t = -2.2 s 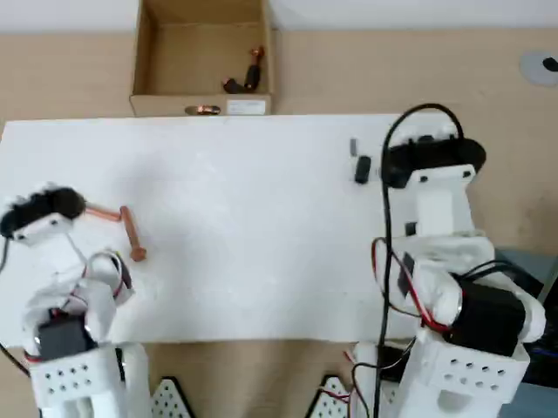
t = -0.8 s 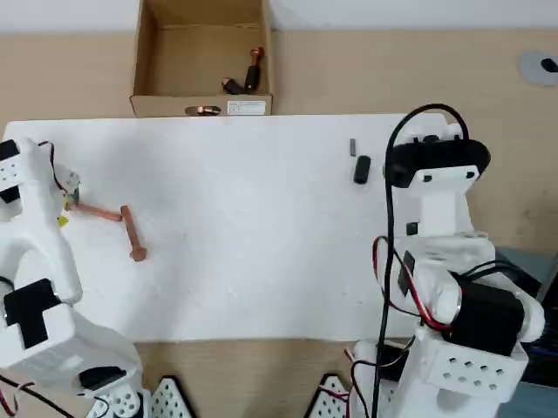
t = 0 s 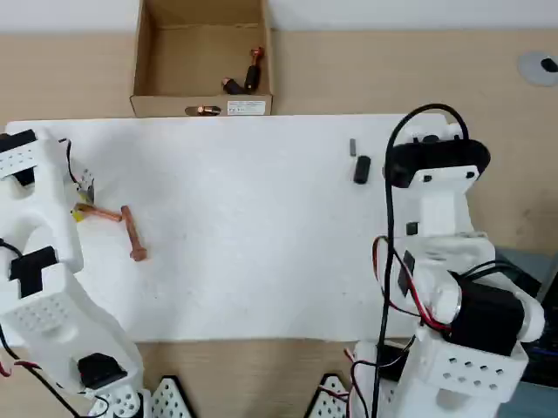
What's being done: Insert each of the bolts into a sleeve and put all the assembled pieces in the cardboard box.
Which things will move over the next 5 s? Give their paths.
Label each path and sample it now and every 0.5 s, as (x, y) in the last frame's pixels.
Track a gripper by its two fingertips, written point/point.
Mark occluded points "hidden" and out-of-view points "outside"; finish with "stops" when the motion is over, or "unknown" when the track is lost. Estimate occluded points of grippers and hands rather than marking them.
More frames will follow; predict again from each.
copper bolt: (96, 212) (96, 213) (94, 198) (113, 205) (141, 221) (151, 230) (165, 229) (189, 227) (214, 229) (231, 234) (244, 251)
left gripper: (78, 217)/(84, 200) (80, 213)/(85, 204) (78, 193)/(85, 184) (97, 193)/(106, 185) (128, 209)/(139, 201) (139, 220)/(152, 212) (153, 220)/(167, 213) (176, 217)/(192, 211) (198, 216)/(216, 211) (214, 221)/(232, 215) (227, 236)/(245, 233)
right gripper: (408, 208)/(427, 206) (408, 208)/(427, 206) (411, 206)/(430, 204) (416, 201)/(435, 200) (420, 193)/(439, 194) (392, 207)/(411, 204) (331, 237)/(348, 227) (288, 256)/(304, 244) (263, 269)/(278, 255) (252, 273)/(267, 259) (251, 274)/(266, 261)

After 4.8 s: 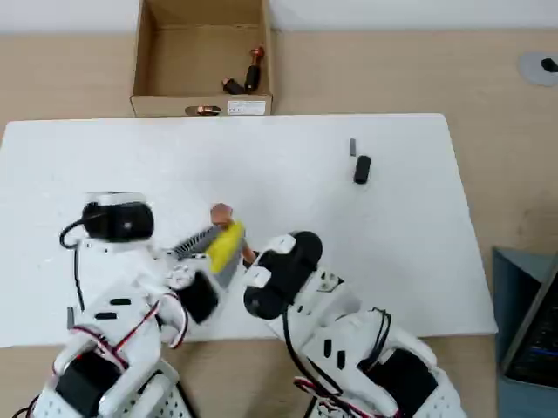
copper bolt: (239, 239) (253, 267) hidden (277, 270) hidden hidden hidden hidden hidden hidden (212, 86)
black sleeve: (260, 266) hidden hidden hidden hidden hidden hidden hidden hidden hidden (216, 94)
left gripper: (222, 226)/(240, 221) (233, 253)/(253, 252) (220, 237)/(254, 242) (178, 220)/(191, 223) (133, 227)/(141, 227) (125, 241)/(134, 240) stops
right gripper: (252, 273)/(267, 259) (249, 276)/(264, 262) (251, 274)/(266, 260) (264, 273)/(278, 259) (301, 253)/(316, 241) (300, 173)/(316, 164) (261, 106)/(276, 98) (222, 82)/(236, 73) (214, 93)/(229, 84) (216, 95)/(237, 81) (226, 87)/(252, 70)

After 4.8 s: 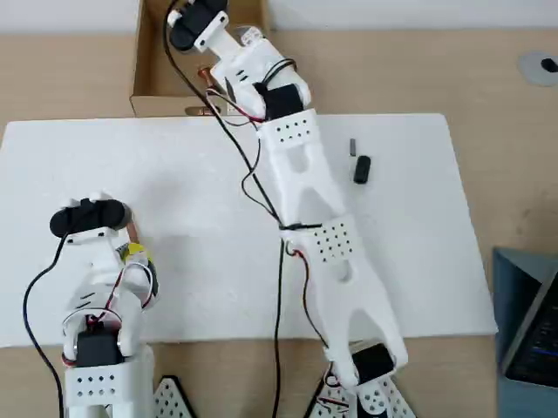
right gripper: (221, 91)/(247, 74) (235, 79)/(259, 64) (280, 86)/(306, 72) (329, 100)/(357, 90) (378, 144)/(405, 145) (355, 174)/(386, 174) (345, 165)/(377, 167) (344, 164)/(375, 168) (347, 168)/(375, 173) (349, 170)/(369, 174) (349, 164)/(365, 167)

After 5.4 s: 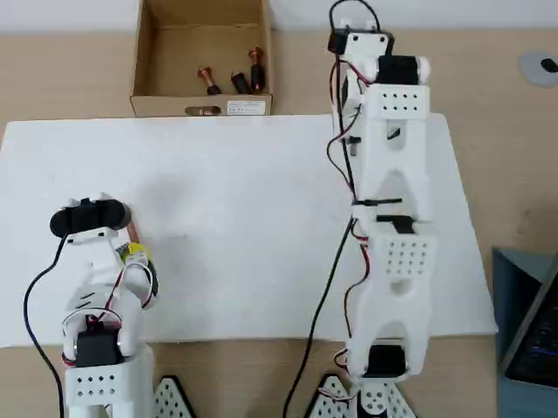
copper bolt: (133, 233) (133, 233) (133, 233) (133, 233) (133, 233) (133, 233) (133, 233) (125, 237) (118, 214) (115, 203) (116, 207)
left gripper: (125, 246)/(134, 244) (125, 246)/(134, 244) (122, 248)/(132, 246) (119, 261)/(132, 254) (117, 236)/(141, 216) (119, 242)/(146, 211) (113, 246)/(139, 220) (116, 249)/(131, 234) (118, 226)/(128, 215) (120, 208)/(124, 197) (120, 210)/(122, 195)
right gripper: (352, 141)/(368, 144) (364, 136)/(380, 138) (399, 170)/(417, 175) (417, 204)/(435, 208) (424, 221)/(443, 226) stops

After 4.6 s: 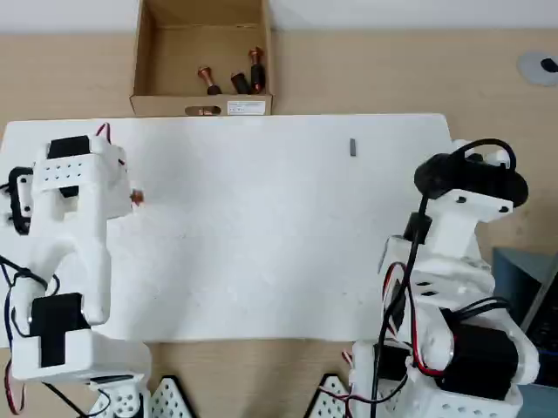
copper bolt: (115, 201) (116, 208) (117, 209) (117, 209) (117, 209) (117, 209) (116, 210) (115, 213) (111, 213) (109, 208) (133, 200)
left gripper: (121, 205)/(123, 193) (120, 212)/(121, 196) (114, 210)/(130, 178) (110, 206)/(140, 168) (104, 208)/(143, 187) (102, 201)/(141, 197) (104, 198)/(141, 204) (112, 200)/(143, 208) (117, 195)/(141, 201) (121, 182)/(138, 181) (142, 174)/(160, 176)
right gripper: (424, 222)/(443, 227) (424, 222)/(443, 227) (424, 222)/(443, 227) (423, 222)/(442, 227) (420, 220)/(439, 225) (417, 217)/(437, 222) (416, 215)/(435, 220) (416, 215)/(435, 220) (416, 215)/(436, 219) (418, 212)/(437, 216) (412, 203)/(431, 205)

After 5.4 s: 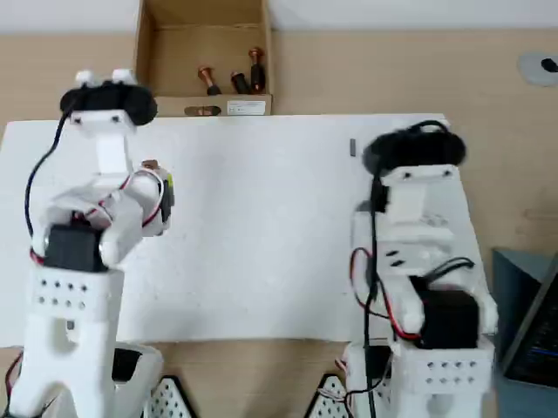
copper bolt: (153, 193) (180, 192) (191, 194) (200, 203) (208, 214) (210, 214) (219, 222) (239, 244) (246, 247) (258, 249) (285, 234)
black sleeve: hidden hidden (264, 228) (260, 233) (253, 241) (249, 245) (245, 248) (245, 248) (247, 248) (252, 245) (279, 227)
left gripper: (152, 174)/(168, 175) (162, 176)/(178, 171) (169, 181)/(186, 173) (175, 188)/(193, 180) (183, 196)/(202, 188) (185, 196)/(204, 187) (194, 206)/(214, 197) (211, 232)/(233, 226) (210, 233)/(241, 231) (178, 227)/(207, 225) (129, 219)/(140, 220)
right gripper: (384, 181)/(403, 178) (310, 183)/(327, 174) (270, 218)/(285, 205) (253, 241)/(267, 226) (246, 248)/(260, 233) (242, 252)/(256, 237) (239, 256)/(253, 240) (239, 256)/(253, 240) (240, 256)/(254, 240) (245, 253)/(259, 237) (271, 235)/(287, 220)

